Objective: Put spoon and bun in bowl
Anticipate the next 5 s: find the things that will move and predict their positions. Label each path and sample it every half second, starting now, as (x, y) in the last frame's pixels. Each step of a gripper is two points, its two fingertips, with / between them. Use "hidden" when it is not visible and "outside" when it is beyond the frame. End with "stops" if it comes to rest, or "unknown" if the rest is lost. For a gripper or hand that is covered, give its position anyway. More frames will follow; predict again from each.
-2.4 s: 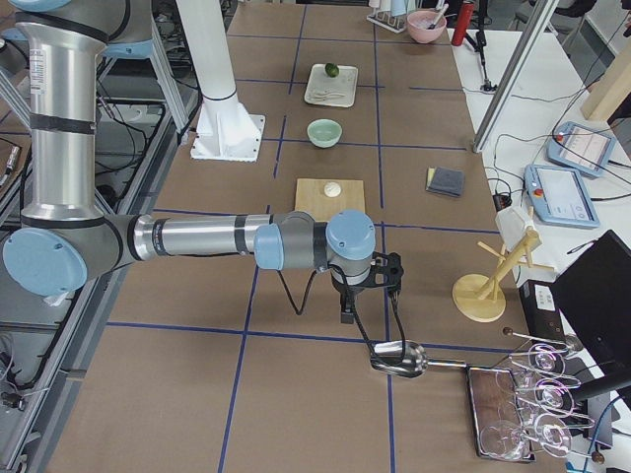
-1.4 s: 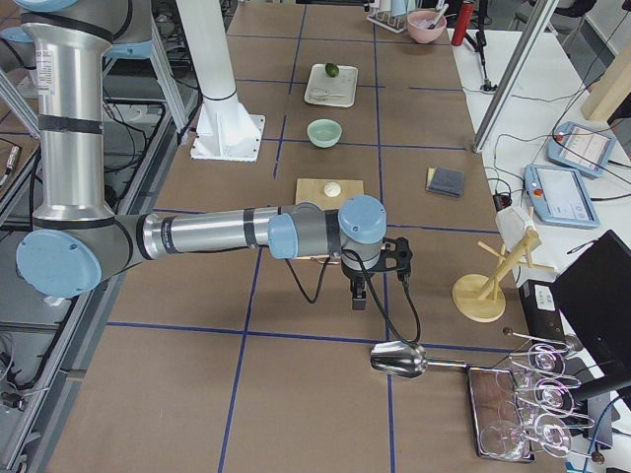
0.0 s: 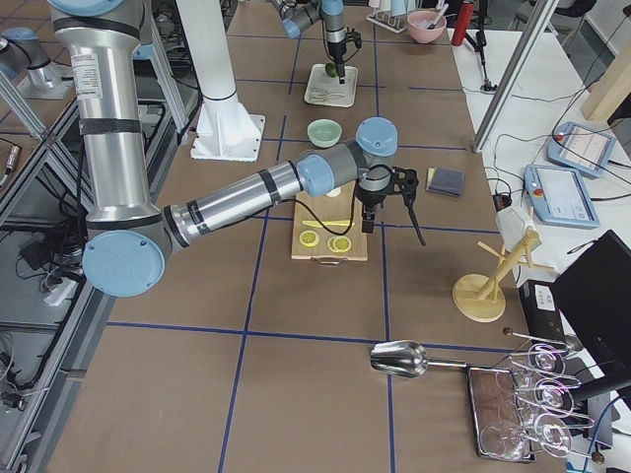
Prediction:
white spoon: (327, 95) (327, 95) (327, 95) (327, 95) (329, 92) (333, 88) (338, 85) (345, 83) (352, 82) (350, 90) hidden
robot's left gripper: (339, 72)/(341, 82) (334, 85)/(337, 95) (332, 89)/(334, 97) (331, 91)/(333, 98) (331, 94)/(332, 96) (336, 88)/(336, 90) (347, 81)/(347, 82) (352, 82)/(353, 83) (353, 84)/(354, 86) (351, 94)/(352, 95) (347, 101)/(348, 102)
robot's right gripper: (369, 202)/(367, 230) (367, 191)/(364, 219) (365, 186)/(362, 213) (365, 184)/(362, 212) (363, 180)/(360, 206) (358, 171)/(354, 195) (347, 170)/(344, 193) (339, 170)/(337, 191) (335, 173)/(333, 192) (332, 178)/(330, 196) (332, 181)/(330, 196)

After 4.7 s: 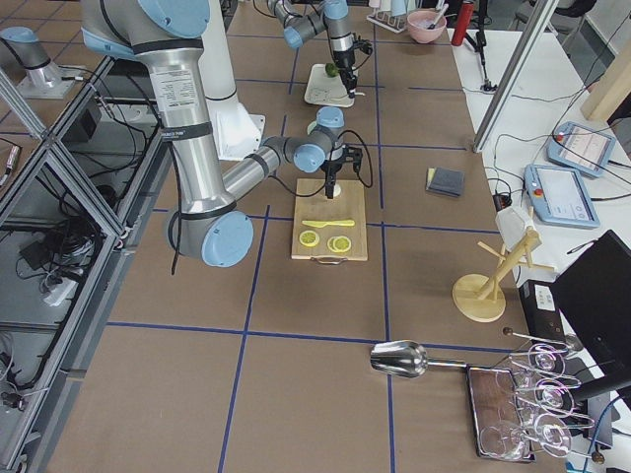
white bun: (332, 189) (336, 188) (341, 184) (354, 166) (357, 159) (352, 137) (339, 124) (329, 120) (325, 125) (321, 129) (319, 131)
white spoon: (349, 95) hidden hidden hidden hidden (335, 131) stops
robot's left gripper: (349, 97)/(351, 99) (345, 106)/(346, 107) (338, 115)/(339, 116) (331, 124)/(333, 125) (345, 112)/(350, 118) (363, 82)/(368, 91) (379, 50)/(381, 61) (386, 31)/(386, 43) (392, 11)/(389, 24) outside/(380, 5) outside
robot's right gripper: (332, 180)/(330, 197) (332, 185)/(331, 193) (339, 182)/(339, 186) (352, 164)/(352, 168) (354, 157)/(354, 162) (351, 135)/(350, 140) (334, 117)/(333, 122) (331, 110)/(327, 122) (337, 105)/(331, 124) (358, 128)/(354, 148) (373, 163)/(375, 184)

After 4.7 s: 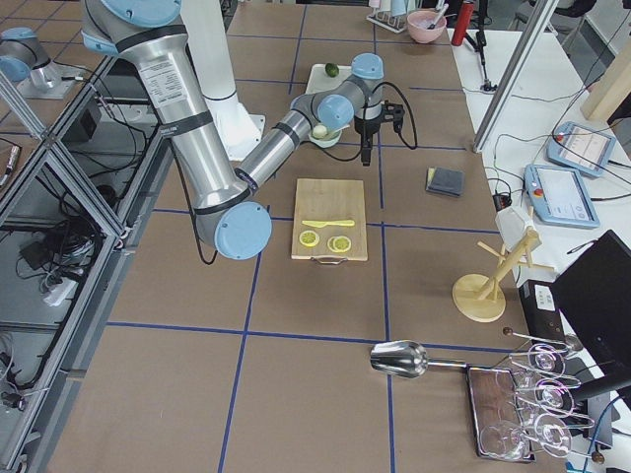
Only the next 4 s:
robot's right gripper: (367, 145)/(366, 165) (375, 185)/(378, 209) (371, 236)/(376, 266) (354, 283)/(359, 318) (352, 301)/(357, 338) (364, 312)/(368, 349) stops

